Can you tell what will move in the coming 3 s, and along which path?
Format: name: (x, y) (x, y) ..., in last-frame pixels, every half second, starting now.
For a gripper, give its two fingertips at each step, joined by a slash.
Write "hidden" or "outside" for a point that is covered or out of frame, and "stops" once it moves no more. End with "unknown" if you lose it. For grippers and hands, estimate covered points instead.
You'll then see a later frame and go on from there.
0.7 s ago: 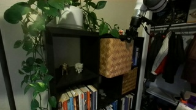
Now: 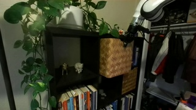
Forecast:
woven basket: (116, 57) (115, 57) (113, 56) stops
gripper: (125, 47)/(124, 47) (123, 47)/(122, 47) (120, 47)/(119, 47) (118, 47)/(118, 47) (119, 47)/(118, 47) (123, 46)/(119, 45) (129, 44)/(125, 44)

